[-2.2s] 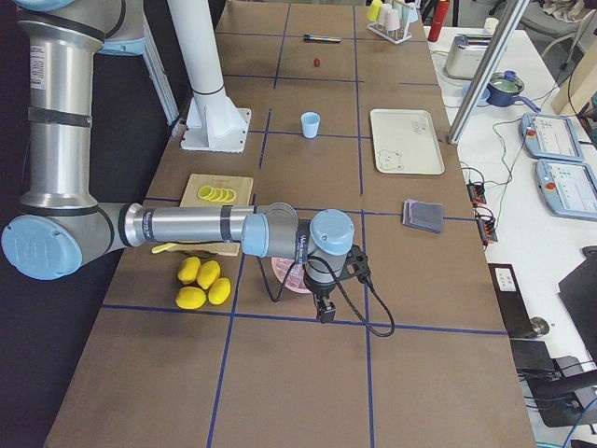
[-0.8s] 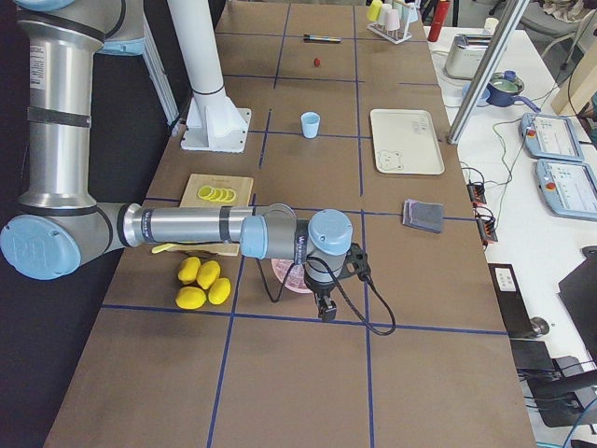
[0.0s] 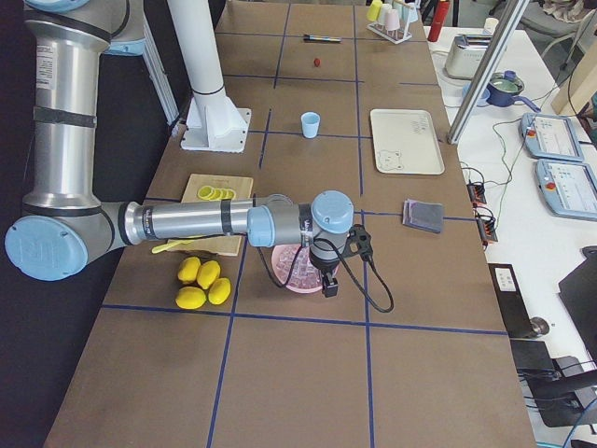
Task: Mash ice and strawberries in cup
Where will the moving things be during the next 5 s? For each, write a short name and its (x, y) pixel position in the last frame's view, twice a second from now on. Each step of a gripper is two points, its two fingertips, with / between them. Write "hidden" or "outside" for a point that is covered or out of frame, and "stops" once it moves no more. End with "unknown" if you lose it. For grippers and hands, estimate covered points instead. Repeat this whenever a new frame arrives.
clear ice cube: (313, 273) (313, 273) (313, 273) (313, 273) (316, 269) (319, 263) (323, 251) (326, 191) (325, 149) (318, 133) (311, 117)
robot's right gripper: (318, 256)/(326, 285) (317, 242)/(319, 269) (315, 241)/(315, 266) (312, 247)/(312, 271) (311, 254)/(311, 270) (311, 258)/(311, 266) (327, 235)/(328, 243) (335, 180)/(336, 187) (326, 132)/(324, 138) (318, 111)/(316, 116) (311, 110)/(309, 115)

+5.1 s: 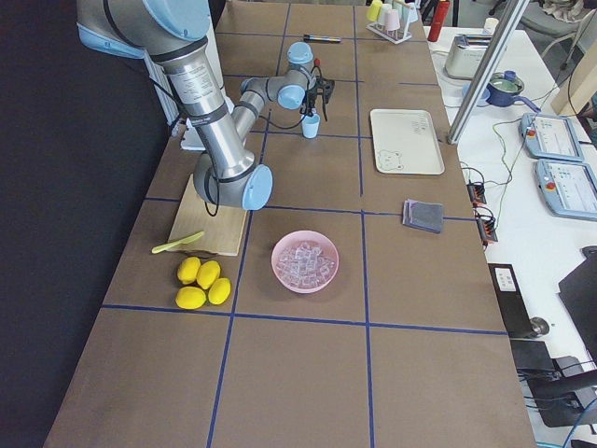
robot's right gripper: (311, 110)/(309, 115) (310, 107)/(307, 117) (321, 109)/(315, 124) (330, 140)/(325, 159) (315, 187)/(314, 208) (299, 207)/(307, 232) (296, 225)/(306, 249) (293, 247)/(307, 269) (292, 251)/(307, 271) (288, 256)/(305, 275) (287, 260)/(303, 278)

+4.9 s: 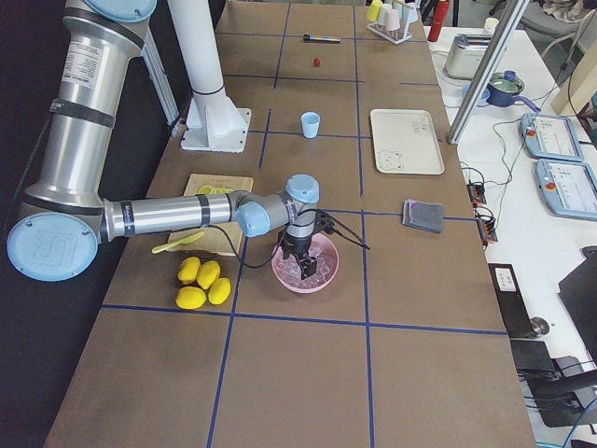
clear ice cube: (298, 270) (298, 270) (299, 267) (301, 257) (306, 223) (311, 173) (316, 127) (311, 115) (309, 117) hidden hidden
robot's right gripper: (287, 259)/(303, 277) (289, 265)/(301, 278) (294, 268)/(298, 272) (298, 258)/(303, 262) (308, 229)/(312, 234) (320, 160)/(322, 165) (316, 123)/(316, 128) (310, 112)/(310, 117) (310, 109)/(309, 117) (316, 105)/(315, 121) (315, 140)/(313, 158)

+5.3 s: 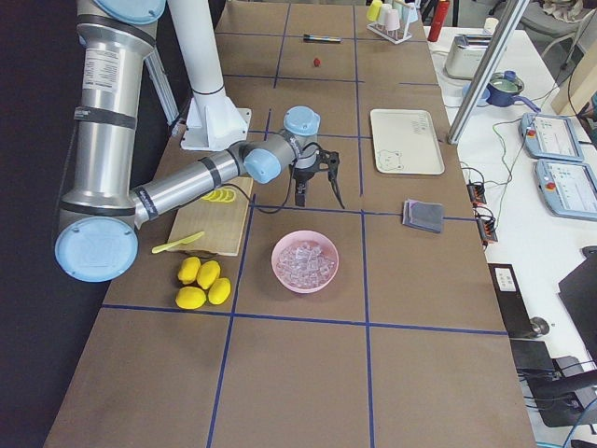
clear ice cube: (301, 262) (301, 262) (301, 262) (301, 262) (301, 262) (302, 257) (307, 234) (312, 211) (313, 170) (312, 121) hidden
robot's right gripper: (305, 181)/(302, 202) (298, 227)/(292, 251) (301, 240)/(295, 264) (301, 242)/(296, 264) (300, 244)/(296, 264) (298, 247)/(294, 264) (298, 248)/(296, 256) (305, 219)/(305, 227) (317, 158)/(316, 166) (313, 115)/(311, 122) (312, 109)/(310, 115)

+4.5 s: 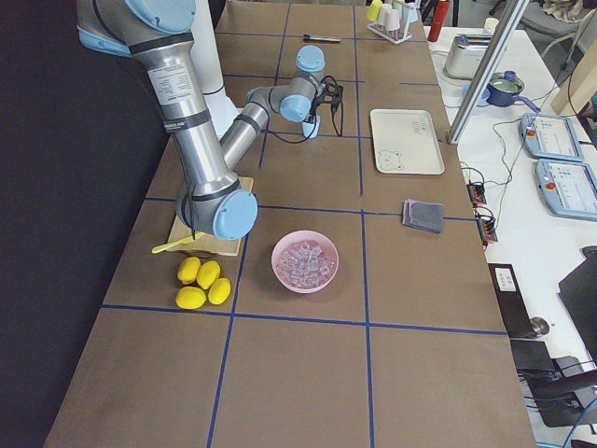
robot's left gripper: outside outside outside outside outside (327, 12)/(324, 19) (318, 39)/(315, 47) (315, 48)/(312, 57) (318, 53)/(314, 62) stops
robot's right gripper: (313, 115)/(311, 122) (312, 109)/(310, 115) (313, 110)/(310, 118) (314, 101)/(308, 119) (327, 130)/(319, 150) (328, 174)/(323, 198) (327, 184)/(322, 209) stops

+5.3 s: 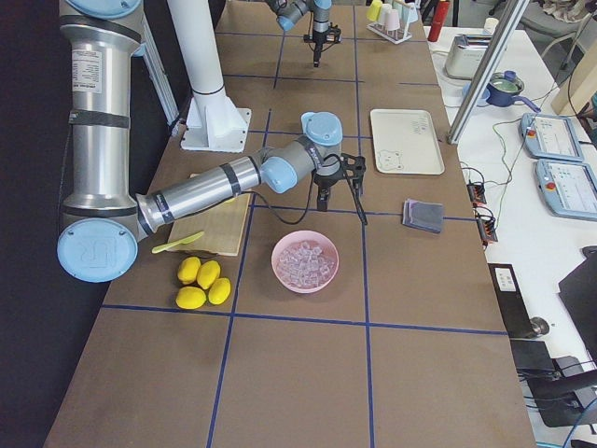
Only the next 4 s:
robot's left gripper: (318, 57)/(315, 66) (317, 62)/(316, 65) (325, 68)/(324, 71) (323, 84)/(324, 86) (313, 106)/(314, 107) (311, 111)/(312, 113) (313, 110)/(315, 113) (316, 104)/(318, 108) (330, 74)/(330, 78)

